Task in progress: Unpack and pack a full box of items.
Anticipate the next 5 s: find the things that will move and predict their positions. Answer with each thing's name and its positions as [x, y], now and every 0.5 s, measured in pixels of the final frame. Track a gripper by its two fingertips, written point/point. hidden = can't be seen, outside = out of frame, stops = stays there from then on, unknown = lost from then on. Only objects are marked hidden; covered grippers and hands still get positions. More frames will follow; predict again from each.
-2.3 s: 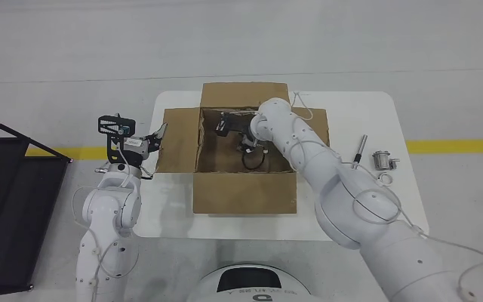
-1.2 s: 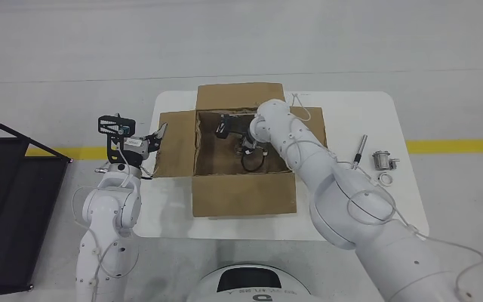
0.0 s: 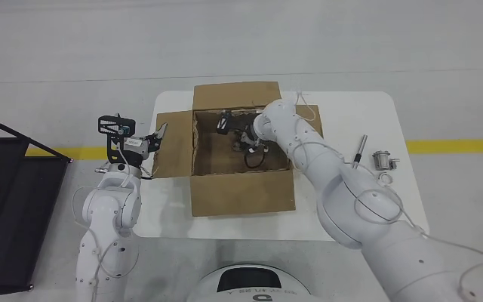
open cardboard box: [241, 146] [241, 146] [241, 146] [241, 146] [241, 146] [245, 147] [256, 148] [267, 149] stops
round metal flange: [239, 145] [239, 145] [239, 145] [239, 145] [239, 145] [243, 145] [253, 146] [263, 146] stops
robot's left gripper: [116, 118]/[169, 126] [116, 118]/[169, 126] [114, 116]/[167, 125] [121, 113]/[171, 120] [124, 117]/[172, 123] [139, 119]/[183, 131] [173, 118]/[211, 137] [156, 111]/[199, 125] stops
robot's right gripper: [234, 146]/[239, 135] [233, 151]/[238, 136] [231, 156]/[239, 126] [236, 153]/[239, 116] [242, 157]/[242, 118] [251, 153]/[252, 108] [266, 167]/[275, 117] [272, 173]/[284, 122] [255, 155]/[267, 116] [257, 150]/[263, 134] [257, 150]/[264, 136]

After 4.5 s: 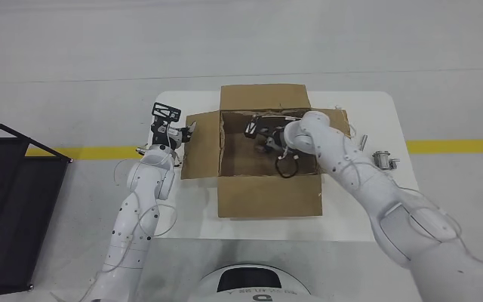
round metal flange: [263, 146] [263, 146] [259, 145] [257, 143] [256, 142] [257, 142] [257, 141] [263, 138] [276, 131] [288, 126] [371, 141]
robot's right gripper: [257, 150]/[263, 134] [257, 150]/[264, 136] [255, 147]/[259, 137] [254, 135]/[254, 134] [251, 148]/[258, 132] [251, 148]/[257, 134] [252, 144]/[255, 139] [247, 135]/[249, 129] [265, 138]/[267, 130] [287, 132]/[292, 124] [362, 136]/[369, 131]

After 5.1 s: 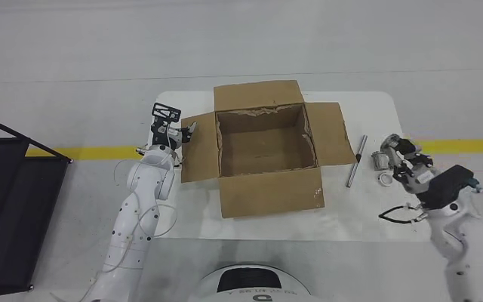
round metal flange: [391, 144] [379, 182] [374, 186] [369, 190] stops
robot's right gripper: [387, 145]/[395, 140] [376, 181]/[382, 177] [366, 188]/[371, 185] [367, 188]/[373, 186] [358, 191]/[389, 176] [364, 186]/[405, 167] [364, 186]/[405, 167] [364, 186]/[404, 167] [356, 193]/[387, 179] [360, 189]/[377, 182] [367, 184]/[374, 181]

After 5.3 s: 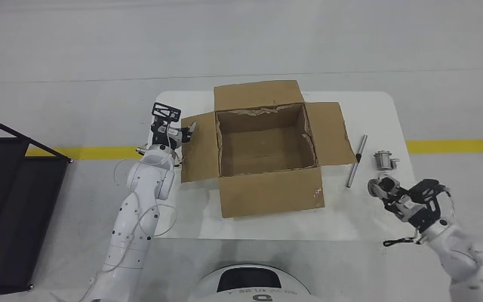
round metal flange: [375, 188] [378, 183] [336, 166] [293, 148] [265, 141] [262, 148] stops
robot's right gripper: [373, 184]/[379, 180] [378, 179]/[382, 175] [349, 155]/[354, 150] [278, 136]/[285, 132] [261, 140]/[267, 136] [240, 141]/[272, 121] [346, 151]/[385, 142] [371, 159]/[408, 155] [376, 171]/[419, 173] [390, 172]/[407, 176] [387, 177]/[400, 180]

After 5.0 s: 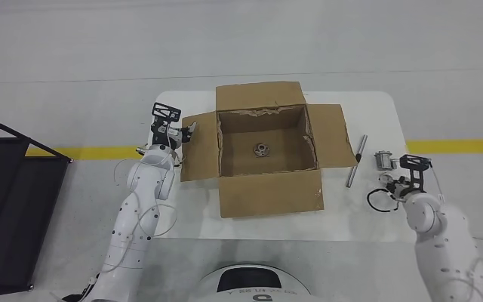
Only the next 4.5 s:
thin metal ring: [386, 179] [397, 178] [398, 178] [376, 167] [311, 152] [270, 147] hidden hidden hidden hidden
robot's right gripper: [387, 178]/[399, 180] [402, 178]/[402, 178] [403, 173]/[403, 173] [396, 169]/[396, 169] [305, 152]/[306, 151] [272, 143]/[272, 143] [268, 133]/[284, 131] [372, 129]/[384, 134] [382, 135]/[408, 152] [397, 147]/[418, 168]

